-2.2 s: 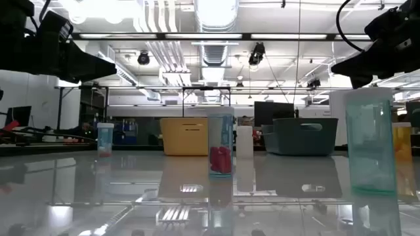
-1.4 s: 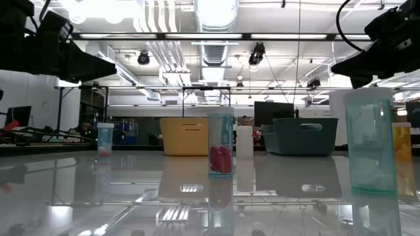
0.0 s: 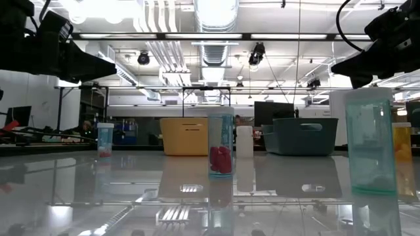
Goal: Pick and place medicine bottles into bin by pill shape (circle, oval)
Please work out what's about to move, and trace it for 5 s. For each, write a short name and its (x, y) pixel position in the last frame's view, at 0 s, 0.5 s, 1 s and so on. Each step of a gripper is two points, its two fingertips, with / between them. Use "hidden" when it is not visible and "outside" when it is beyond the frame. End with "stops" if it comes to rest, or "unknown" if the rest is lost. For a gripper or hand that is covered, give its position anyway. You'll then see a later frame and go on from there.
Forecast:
robot's left gripper: (115, 77)/(114, 74) (115, 77)/(114, 74) (115, 41)/(113, 31) (105, 22)/(105, 7) (92, 35)/(100, 24) (95, 29)/(100, 16) (95, 7)/outside stops
robot's right gripper: (333, 84)/(332, 85) (329, 81)/(329, 83) (326, 79)/(326, 81) (307, 36)/(307, 38) (285, 34)/(285, 36) (254, 22)/(254, 24) outside (236, 18)/(235, 21) (246, 66)/(244, 71) (233, 87)/(226, 100) (223, 105)/(217, 119)

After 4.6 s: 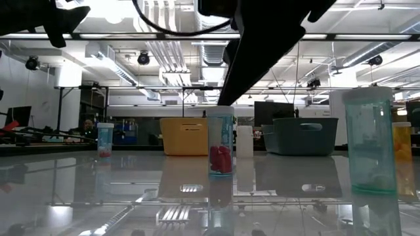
blue bottle with red oval pills: (220, 142) (220, 142) (220, 142) (207, 109) (192, 82) (179, 93) (176, 114) (181, 123) hidden hidden hidden
robot's right gripper: (231, 95)/(224, 107) (225, 109)/(219, 123) (219, 115)/(215, 124) (214, 104)/(211, 112) (188, 66)/(190, 72) (176, 84)/(180, 87) (173, 107)/(177, 109) (177, 118)/(181, 120) (177, 127)/(182, 129) (177, 128)/(183, 130) (177, 119)/(184, 121)

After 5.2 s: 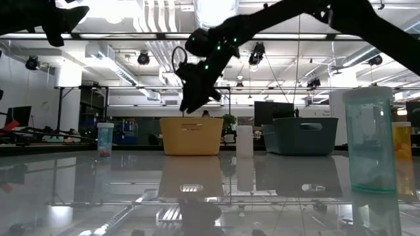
blue bottle with pink pills: (105, 140) (105, 140) (105, 140) (105, 140) (105, 140) (105, 140) (105, 140) (105, 140) (105, 140) (116, 126) (144, 91)
robot's left gripper: (95, 7)/outside (97, 9)/outside (100, 11)/outside (123, 24)/(124, 7) (120, 60)/(124, 41) (72, 110)/(70, 104) (100, 116)/(99, 117) (105, 125)/(105, 130) (109, 124)/(110, 128) (109, 125)/(109, 127) (141, 85)/(142, 84)
robot's right gripper: (182, 108)/(188, 111) (209, 78)/(212, 82) (226, 51)/(227, 57) (240, 34)/(239, 41) (246, 41)/(244, 46) (245, 50)/(243, 55) (248, 55)/(245, 58) (248, 55)/(245, 59) (248, 55)/(245, 59) (249, 56)/(246, 60) (258, 68)/(255, 71)

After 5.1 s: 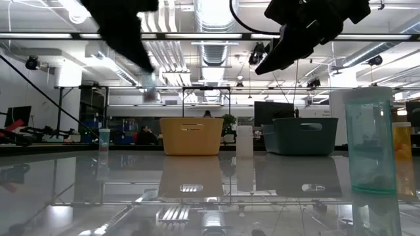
blue bottle with pink pills: (150, 84) (180, 60) (202, 88) (207, 106) hidden hidden hidden hidden hidden hidden hidden
robot's left gripper: (152, 70)/(153, 68) (179, 52)/(181, 51) (200, 77)/(203, 77) (205, 105)/(207, 107) (202, 117)/(205, 118) (202, 118)/(205, 119) (201, 123)/(204, 124) (201, 124)/(203, 126) (199, 126)/(202, 128) (198, 126)/(202, 129) (195, 112)/(201, 115)
robot's right gripper: (260, 69)/(257, 73) (274, 72)/(270, 75) (285, 58)/(281, 61) stops

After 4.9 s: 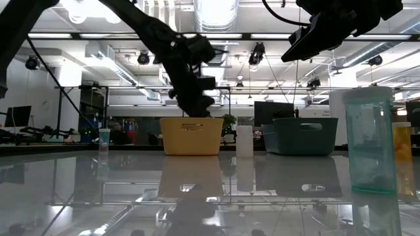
white medicine bottle: (245, 142) (245, 142) (245, 142) (245, 142) (245, 142) (245, 142) (245, 142) (245, 142) (245, 142) (244, 122) (246, 98)
robot's left gripper: (197, 119)/(202, 122) (201, 73)/(206, 73) (193, 56)/(198, 53) (178, 49)/(182, 46) (174, 47)/(178, 44) stops
robot's right gripper: (287, 56)/(282, 59) (274, 50)/(271, 53) (248, 40)/(247, 45) (240, 54)/(239, 59) (233, 69)/(233, 73) (241, 105)/(239, 105) (248, 134)/(246, 131) (241, 132)/(240, 131) (241, 132)/(241, 132) (235, 118)/(236, 118) (246, 84)/(249, 87)

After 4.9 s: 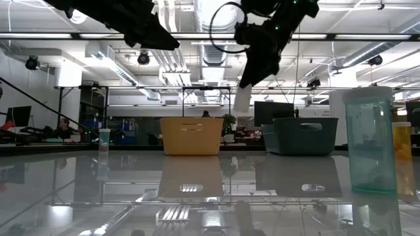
white medicine bottle: (243, 96) (258, 106) (274, 116) hidden hidden hidden hidden hidden hidden hidden hidden
robot's left gripper: (173, 46)/(177, 44) (173, 47)/(177, 44) (173, 47)/(177, 44) (173, 47)/(177, 44) (173, 47)/(177, 44) (173, 47)/(177, 44) (173, 46)/(177, 43) (173, 46)/(177, 43) (173, 45)/(177, 42) (173, 46)/(177, 43) (169, 57)/(174, 52)
robot's right gripper: (241, 87)/(244, 89) (264, 93)/(270, 95) (274, 109)/(281, 110) (274, 123)/(281, 123) (275, 130)/(282, 130) (274, 130)/(283, 130) (276, 126)/(287, 125) (271, 104)/(281, 106) (266, 82)/(273, 88) (260, 68)/(262, 76) (261, 62)/(260, 70)

